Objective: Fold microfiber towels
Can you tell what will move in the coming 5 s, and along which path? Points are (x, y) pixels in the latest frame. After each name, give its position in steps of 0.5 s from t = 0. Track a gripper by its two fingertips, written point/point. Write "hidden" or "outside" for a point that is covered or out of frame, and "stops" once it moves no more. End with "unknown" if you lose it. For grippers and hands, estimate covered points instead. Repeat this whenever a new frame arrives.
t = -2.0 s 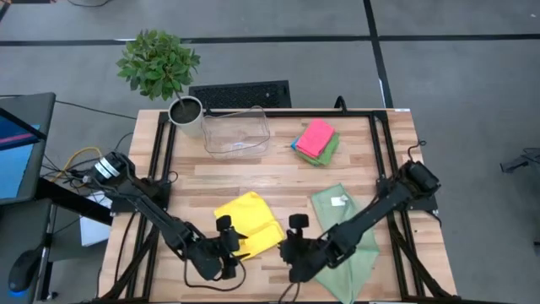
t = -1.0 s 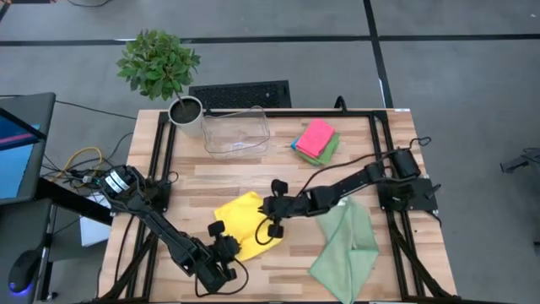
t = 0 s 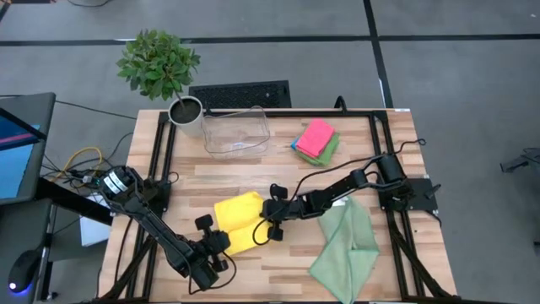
robot's left gripper: (227, 235)/(227, 235) (227, 234)/(227, 234) (219, 223)/(223, 230) (235, 241)/(237, 245) (239, 239)/(239, 239) (232, 239)/(233, 239) (231, 241)/(231, 241) (231, 242)/(231, 242) (228, 233)/(228, 233) stops
robot's right gripper: (262, 217)/(262, 216) (262, 218)/(262, 217) (262, 218)/(262, 217) (264, 212)/(264, 211) (259, 235)/(259, 234) (259, 236)/(259, 235) (255, 224)/(255, 223) (254, 224)/(254, 222) (254, 225)/(254, 223) (246, 243)/(246, 243) (250, 245)/(250, 244)

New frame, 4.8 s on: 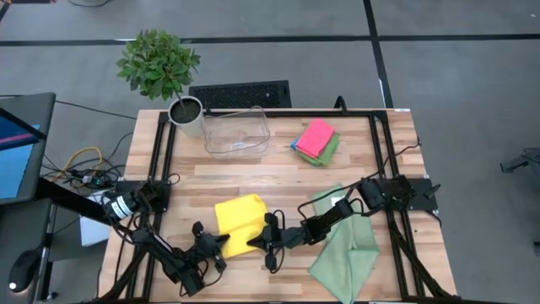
robot's left gripper: (229, 236)/(229, 236) (232, 247)/(232, 247) (241, 251)/(241, 251) (241, 252)/(241, 252) (236, 253)/(236, 253) (213, 216)/(215, 218) (212, 200)/(219, 207) (215, 202)/(222, 208) (222, 203)/(224, 205) (225, 204)/(225, 204) (230, 212)/(231, 212)
robot's right gripper: (250, 245)/(250, 244) (250, 245)/(250, 244) (247, 249)/(247, 248) (247, 251)/(247, 251) (248, 251)/(249, 250) (256, 212)/(258, 206) (254, 198)/(258, 186) (257, 198)/(261, 187) (260, 193)/(262, 191) (259, 194)/(259, 194) (263, 203)/(263, 202)

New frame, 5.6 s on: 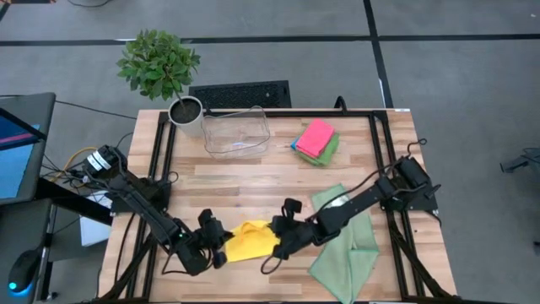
yellow microfiber towel: (251, 241) (253, 247) (254, 252) (254, 253) (253, 254) (253, 255) (253, 255) (253, 255) (254, 256) stops
robot's left gripper: (234, 234)/(234, 234) (232, 244)/(232, 244) (233, 251)/(233, 251) (235, 261)/(235, 261) (233, 265)/(233, 266) (232, 266)/(232, 272) stops
robot's right gripper: (268, 225)/(269, 224) (273, 240)/(273, 238) (274, 249)/(275, 247) (277, 254)/(277, 252) (277, 262)/(277, 258) (269, 258)/(270, 247) (270, 253)/(270, 245) (276, 257)/(276, 250) (274, 252)/(275, 246) (287, 270)/(287, 264) (264, 256)/(265, 249)

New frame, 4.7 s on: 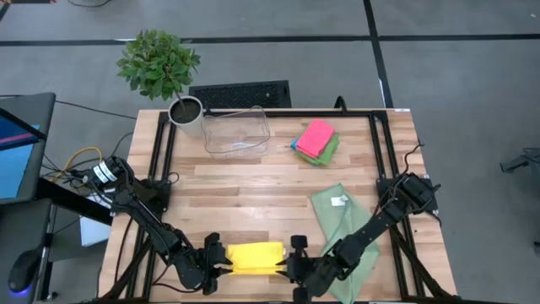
robot's left gripper: (232, 265)/(232, 271) (232, 265)/(232, 271) (230, 265)/(230, 273) (241, 247)/(241, 248) (243, 267)/(243, 267) (233, 267)/(233, 267) (234, 267)/(234, 267) (239, 273)/(239, 273) (234, 269)/(234, 269) (231, 266)/(231, 266) (230, 264)/(230, 264)
robot's right gripper: (277, 270)/(277, 263) (263, 268)/(263, 262) (266, 271)/(266, 265) (265, 270)/(265, 264) (265, 270)/(265, 263) (266, 271)/(266, 264) (261, 266)/(261, 259) (264, 265)/(265, 258) stops

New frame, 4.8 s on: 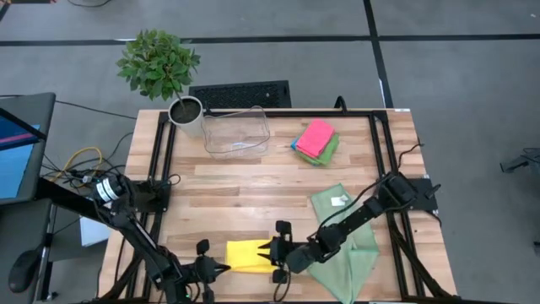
yellow microfiber towel: (254, 256) (254, 255) (254, 254) (256, 255) (257, 256) (258, 256) (265, 244) (276, 222) (296, 181) (311, 144) (311, 132)
robot's left gripper: (231, 267)/(231, 267) (237, 253)/(237, 253) (234, 249)/(234, 249) (239, 252)/(239, 252) (244, 254)/(244, 254) (245, 254)/(245, 254) (245, 252)/(245, 252) (246, 253)/(246, 253) (244, 248)/(244, 248) (245, 238)/(245, 238) (246, 235)/(246, 235)
robot's right gripper: (258, 255)/(259, 248) (267, 263)/(268, 257) (268, 260)/(269, 253) (295, 242)/(301, 233) (283, 248)/(294, 236) (276, 256)/(288, 246) (281, 251)/(285, 247) (290, 219)/(290, 219) (311, 167)/(311, 166) (322, 135)/(322, 135) (323, 120)/(324, 119)

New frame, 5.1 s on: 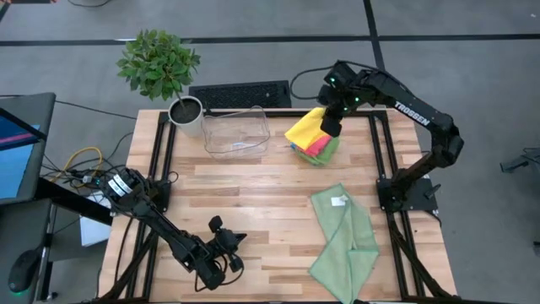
yellow microfiber towel: (311, 128) (315, 136) (315, 136) (313, 147) (314, 143) (316, 138) (316, 134) stops
robot's left gripper: (247, 234)/(247, 234) (247, 231)/(247, 231) (248, 226)/(248, 226) (248, 226)/(248, 226) (248, 227)/(248, 227) (249, 224)/(249, 224) (249, 223)/(249, 223) (249, 223)/(249, 223) (249, 223)/(249, 223) (250, 227)/(250, 227) (252, 229)/(252, 229)
robot's right gripper: (323, 119)/(324, 119) (327, 127)/(327, 126) (326, 125)/(326, 124) (324, 137)/(324, 136) (323, 133)/(324, 132) (326, 124)/(327, 123) (324, 119)/(325, 118) (325, 114)/(327, 110) (302, 110)/(307, 103) (297, 125)/(302, 119) (307, 142)/(310, 138)

